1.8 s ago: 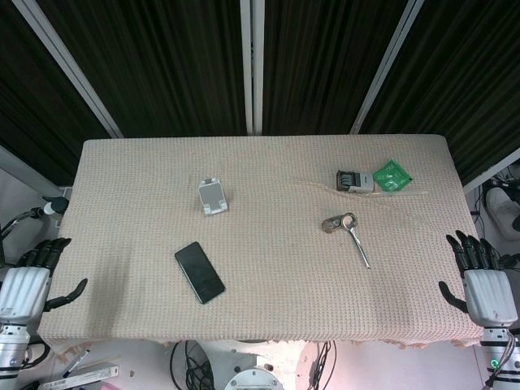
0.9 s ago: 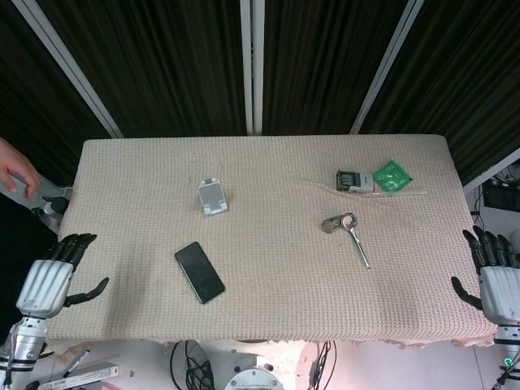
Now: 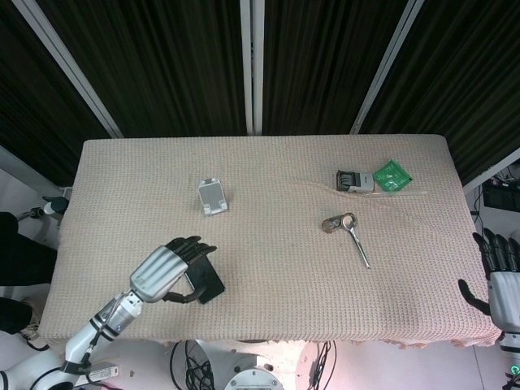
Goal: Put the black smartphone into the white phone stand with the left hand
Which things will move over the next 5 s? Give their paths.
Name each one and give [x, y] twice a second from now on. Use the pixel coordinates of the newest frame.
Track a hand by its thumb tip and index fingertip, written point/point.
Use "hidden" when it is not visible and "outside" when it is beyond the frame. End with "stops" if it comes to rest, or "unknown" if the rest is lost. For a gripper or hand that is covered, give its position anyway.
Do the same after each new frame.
black smartphone: [200, 272] [200, 272] [200, 272] [199, 272] [190, 270] [180, 265] [176, 261] [173, 258] stops
left robot hand: [204, 287]/[215, 248] [230, 305]/[245, 271] [227, 305]/[243, 276] [223, 305]/[240, 280] [210, 303]/[227, 278] [194, 300]/[211, 275] [181, 295]/[198, 271] [169, 288]/[185, 265] [176, 285]/[175, 249] [183, 273]/[164, 240] [185, 267]/[159, 240]

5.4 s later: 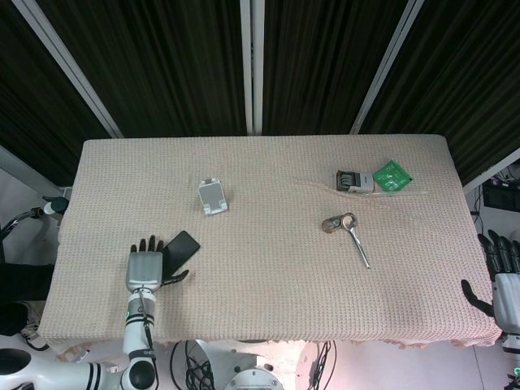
black smartphone: [172, 258] [172, 258] [171, 257] [169, 255] [167, 254] [164, 251] [162, 239] [171, 210] [198, 202] [216, 195] [217, 185]
left robot hand: [188, 271]/[161, 241] [184, 276]/[159, 242] [180, 273]/[159, 242] [174, 271]/[159, 241] [168, 269]/[160, 239] [161, 267]/[161, 235] [158, 254]/[162, 222] [164, 223]/[178, 194] [187, 206]/[213, 197] [202, 195]/[234, 199] [202, 185]/[235, 189]
right robot hand: [464, 280]/[479, 235] [463, 281]/[478, 236] [462, 282]/[477, 236] [461, 282]/[476, 236] [461, 282]/[476, 236] [461, 282]/[476, 236] [463, 281]/[478, 235] [467, 280]/[482, 235] [470, 283]/[486, 238] [473, 285]/[491, 240] [475, 286]/[494, 241]

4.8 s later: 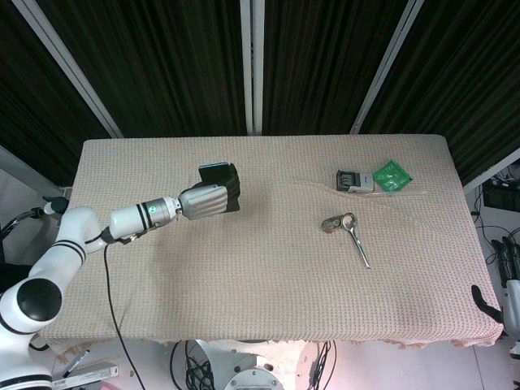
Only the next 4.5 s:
left robot hand: [204, 188]/[237, 192] [198, 182]/[232, 184] [198, 186]/[231, 187] [197, 188]/[230, 188] [196, 188]/[228, 188] [196, 188]/[228, 188] [194, 189]/[232, 188] [192, 190]/[237, 189] [188, 201]/[236, 197] [171, 223]/[199, 212]
right robot hand: [474, 286]/[492, 241] [476, 286]/[496, 241] [477, 286]/[497, 240] [475, 286]/[496, 240] [472, 288]/[494, 240] [473, 287]/[495, 240] [477, 287]/[500, 240] [480, 286]/[504, 239] [483, 287]/[507, 239] [479, 286]/[497, 241]

